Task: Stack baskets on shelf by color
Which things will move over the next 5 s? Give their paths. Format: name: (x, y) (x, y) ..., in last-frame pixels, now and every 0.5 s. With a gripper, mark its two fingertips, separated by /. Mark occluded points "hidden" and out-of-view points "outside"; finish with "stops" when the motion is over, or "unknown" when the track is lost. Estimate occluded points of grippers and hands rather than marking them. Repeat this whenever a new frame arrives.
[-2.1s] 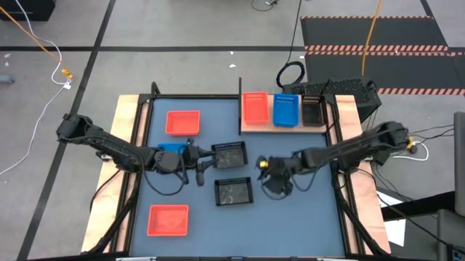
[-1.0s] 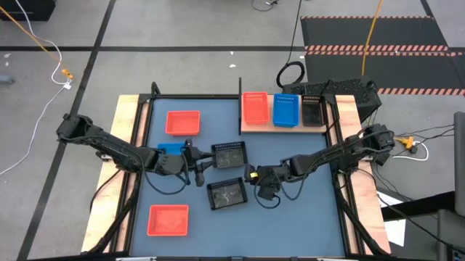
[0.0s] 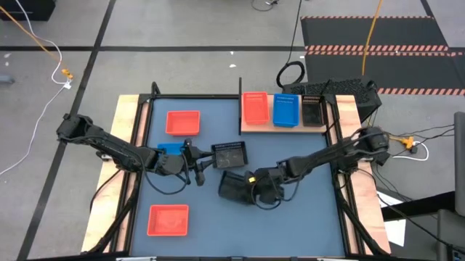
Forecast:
black plastic basket: (237, 188) (261, 164) (287, 121) (306, 104) (312, 101) (312, 102) (311, 103) (312, 104) stops
robot's left gripper: (214, 154)/(216, 159) (213, 153)/(216, 159) (213, 149)/(216, 154) (213, 144)/(215, 149) (213, 144)/(215, 149) (212, 146)/(215, 151) (210, 150)/(213, 155) (209, 152)/(212, 157) stops
robot's right gripper: (250, 194)/(250, 194) (273, 178)/(273, 178) (293, 138)/(293, 138) (312, 114)/(312, 114) (319, 118)/(319, 118) (317, 118)/(317, 118) (315, 119)/(315, 119) (316, 119)/(316, 119) (315, 121)/(315, 121) (313, 121)/(313, 119) (317, 113)/(318, 108)

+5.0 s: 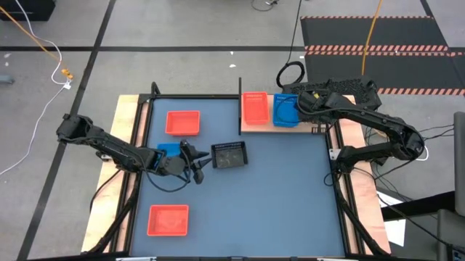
robot's right gripper: (317, 113)/(318, 108) (310, 116)/(311, 111) (314, 109)/(315, 104) (311, 116)/(312, 112) (308, 123)/(308, 118) (308, 121)/(308, 115) (308, 122)/(308, 114) (305, 127)/(306, 120) (303, 126)/(305, 119) (306, 126)/(308, 118) (270, 135)/(272, 127)

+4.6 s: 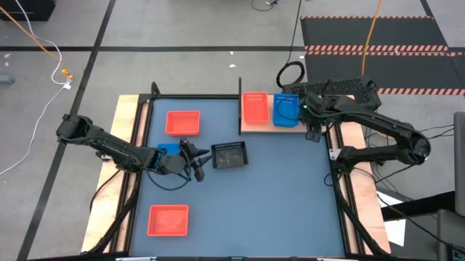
red plastic basket: (168, 220) (168, 220) (168, 220) (168, 220) (168, 220) (168, 220) (169, 220) (177, 214) (195, 191) (233, 133) (265, 85)
robot's left gripper: (209, 151)/(212, 156) (208, 145)/(211, 151) (193, 138)/(195, 143) (187, 145)/(190, 149) (188, 154)/(191, 159) (189, 141)/(192, 146) (186, 140)/(190, 144) (188, 144)/(191, 148) (175, 143)/(179, 147) (172, 137)/(176, 142) (172, 136)/(176, 140)
robot's right gripper: (308, 124)/(310, 116) (257, 140)/(258, 132) (214, 156)/(213, 147) (217, 128)/(220, 120) (218, 162)/(215, 153) (194, 207)/(189, 199) (185, 227)/(180, 221) (190, 217)/(186, 214) (211, 206)/(211, 206) (243, 145)/(243, 145) (262, 108)/(262, 108)

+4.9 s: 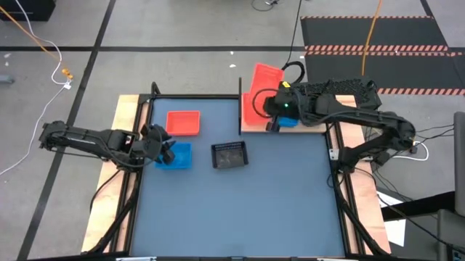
black plastic basket: (230, 155) (230, 155) (230, 155) (230, 155) (230, 155) (230, 155) (229, 154) (223, 155) (224, 153) (231, 148) (238, 143)
red plastic basket: (266, 84) (264, 90) (261, 96) (259, 102) (258, 105) stops
robot's left gripper: (172, 137)/(175, 141) (174, 135)/(177, 139) (174, 135)/(178, 139) (174, 136)/(178, 140) (174, 136)/(178, 140) (174, 136)/(178, 140) (179, 135)/(182, 139) stops
robot's right gripper: (262, 105)/(262, 105) (256, 115)/(256, 115) (256, 115)/(256, 115) (260, 116)/(260, 115) (259, 117)/(259, 114) (251, 122)/(253, 113) (246, 150)/(242, 145) (244, 152)/(239, 148) (239, 153)/(235, 150) (230, 156)/(226, 155) (232, 164)/(232, 164)

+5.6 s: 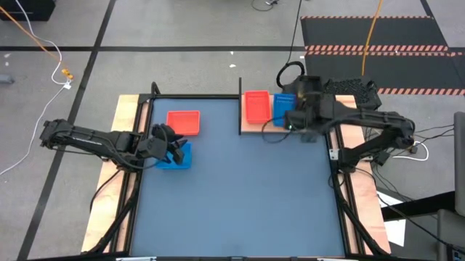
black plastic basket: (310, 94) (311, 100) (312, 102) (312, 104) (312, 106) stops
red plastic basket: (182, 123) (182, 123) (182, 123) (182, 123) (182, 123) (182, 123) (182, 123) (183, 123) (185, 123) (187, 123) (191, 116)
robot's left gripper: (184, 136)/(187, 140) (183, 136)/(187, 140) (183, 136)/(187, 140) (183, 136)/(187, 140) (182, 134)/(186, 138) (181, 131)/(185, 135) (179, 129)/(183, 132) (175, 123)/(180, 126) (174, 119)/(178, 122) stops
robot's right gripper: (303, 116)/(303, 116) (317, 117)/(317, 117) (317, 117)/(317, 116) (315, 119)/(315, 114) (304, 114)/(305, 106) (248, 134)/(247, 125) (203, 131)/(201, 124) (187, 128)/(187, 121) (195, 128)/(195, 123) (195, 133)/(195, 127) (198, 132)/(198, 131)

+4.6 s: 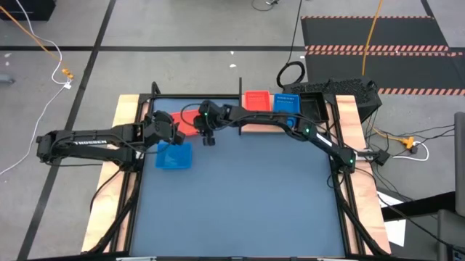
red plastic basket: (187, 123) (191, 115) (195, 107) (232, 64) (256, 76) (259, 93) (260, 100) stops
robot's left gripper: (174, 120)/(179, 123) (174, 120)/(179, 123) (169, 120)/(174, 123) (171, 128)/(175, 131) stops
robot's right gripper: (195, 131)/(195, 125) (198, 134)/(198, 134) (205, 118)/(205, 118) (236, 84)/(236, 84) (256, 81)/(258, 80) (257, 99)/(257, 99) (258, 96)/(259, 95) (248, 121)/(249, 113) (257, 123)/(257, 116) (262, 119)/(262, 115) (264, 118)/(264, 117)

